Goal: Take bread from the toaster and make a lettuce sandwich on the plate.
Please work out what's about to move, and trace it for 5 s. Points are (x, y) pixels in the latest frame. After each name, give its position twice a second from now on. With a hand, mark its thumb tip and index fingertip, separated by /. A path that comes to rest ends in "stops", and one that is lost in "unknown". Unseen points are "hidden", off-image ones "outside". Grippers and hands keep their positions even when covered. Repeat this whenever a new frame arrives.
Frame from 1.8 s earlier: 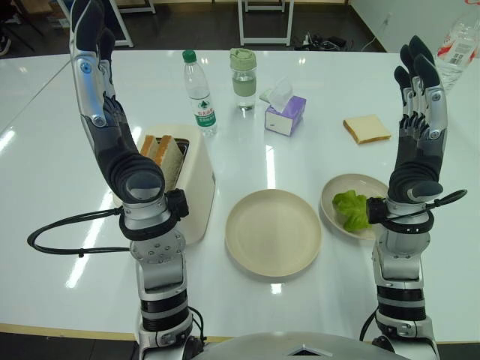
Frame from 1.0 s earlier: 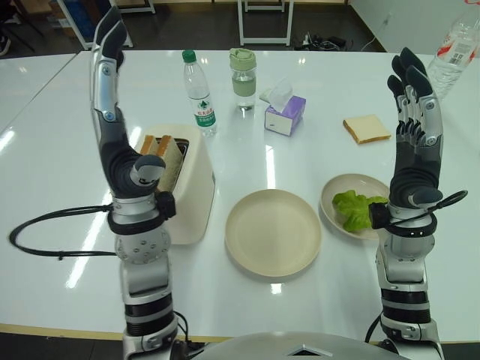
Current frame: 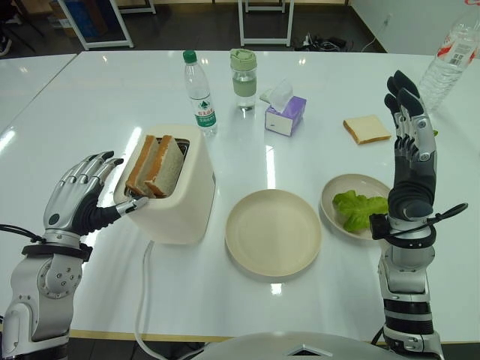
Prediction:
white bread slice: (145, 169) (145, 168) (148, 163) (141, 147) (148, 116) (246, 123) (275, 224) (277, 234) stops
left robot hand: (146, 200)/(121, 160) (142, 188)/(128, 165) (140, 173)/(132, 159) (122, 146)/(113, 134) (118, 104)/(105, 90) (218, 101)/(209, 83) (268, 207)/(263, 193) (275, 205)/(266, 163) (242, 195)/(199, 49) (210, 190)/(149, 28) (204, 189)/(148, 36)
right robot hand: (417, 210)/(402, 90) (419, 211)/(406, 92) (421, 212)/(409, 94) (418, 213)/(408, 96) (411, 210)/(403, 97) (415, 198)/(411, 87) (426, 191)/(425, 80) (428, 193)/(426, 82) (384, 206)/(393, 147) (379, 218)/(378, 174) (378, 218)/(371, 179)

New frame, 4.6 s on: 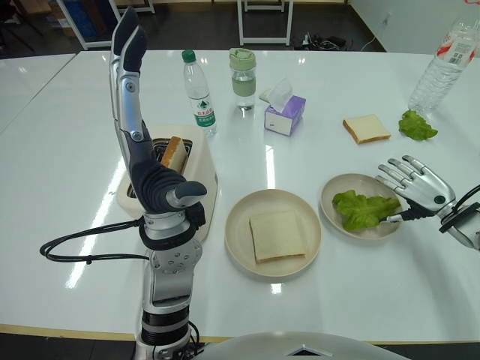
white bread slice: (277, 236) (277, 236) (277, 236) (277, 236) (277, 236) (277, 236) (276, 242) (275, 262) stops
green lettuce leaf: (363, 209) (365, 207) (367, 204) (369, 202) (330, 170) (273, 222) (278, 236) (279, 255) stops
large beige plate: (273, 232) (273, 232) (273, 232) (273, 232) (273, 232) (273, 232) (274, 236) (277, 252) stops
small beige plate: (361, 206) (364, 201) (366, 195) (369, 190) stops
left robot hand: (204, 190)/(141, 29) (204, 189)/(150, 38) (205, 189)/(158, 46) (205, 188)/(167, 55) (198, 179)/(161, 42) (217, 179)/(185, 48) (218, 180)/(187, 50) (204, 174)/(172, 50) (146, 151)/(114, 51) (160, 165)/(136, 97) (174, 178)/(158, 144)
right robot hand: (381, 220)/(377, 177) (377, 217)/(370, 180) (373, 213)/(362, 183) (369, 209)/(355, 185) (339, 187)/(319, 149) (281, 228)/(254, 205) (290, 244)/(260, 216) (303, 260)/(276, 211) (340, 223)/(329, 147) (344, 225)/(340, 149) (349, 227)/(352, 152)

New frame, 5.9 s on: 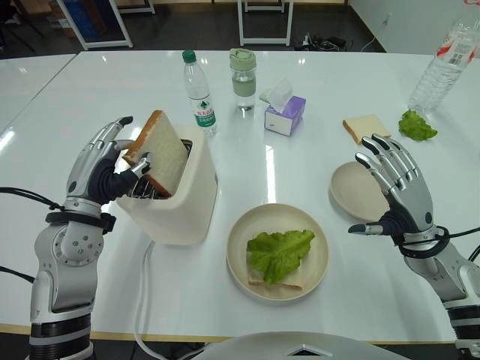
white bread slice: (157, 153) (187, 149) (216, 145) (243, 150) (256, 190) (270, 229) (276, 247) (277, 250) stops
left robot hand: (149, 156)/(138, 145) (171, 147)/(162, 134) (194, 139)/(185, 122) (216, 139)/(208, 121) (236, 175)/(231, 160) (257, 210)/(253, 198) (266, 226)/(263, 216) (267, 230)/(264, 219) (264, 235)/(263, 219) (243, 247)/(253, 202) (222, 258)/(243, 185)
right robot hand: (349, 229)/(356, 155) (353, 224)/(361, 149) (357, 219)/(366, 143) (359, 220)/(364, 145) (349, 247)/(335, 177) (339, 274)/(306, 209) (332, 293)/(291, 234) (328, 306)/(284, 254) (329, 314)/(283, 265) (352, 303)/(300, 244) (375, 293)/(318, 223)

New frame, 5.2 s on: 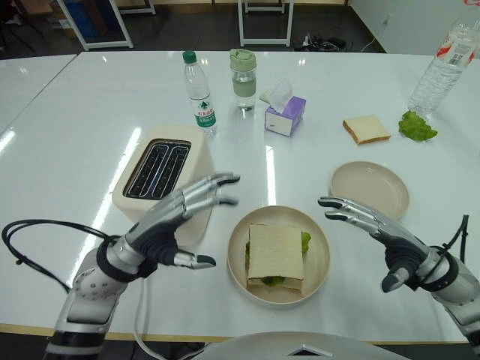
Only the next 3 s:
white bread slice: (275, 265) (275, 265) (275, 259) (276, 244) (277, 229) stops
white bread slice: (275, 252) (275, 252) (275, 246) (276, 232) (276, 218) stops
green lettuce leaf: (277, 257) (277, 257) (277, 251) (276, 237) (275, 222) stops
large beige plate: (278, 255) (278, 255) (278, 249) (278, 236) (277, 222) stops
left robot hand: (214, 263)/(239, 178) (222, 288)/(237, 251) (229, 300)/(241, 286) (233, 294)/(252, 265) (237, 287)/(263, 245) (162, 241)/(134, 71) (113, 224)/(68, 2)
right robot hand: (384, 289)/(325, 214) (355, 306)/(328, 274) (337, 306)/(327, 294) (333, 279)/(320, 254) (329, 253)/(313, 214) (412, 255)/(420, 111) (462, 239)/(473, 59)

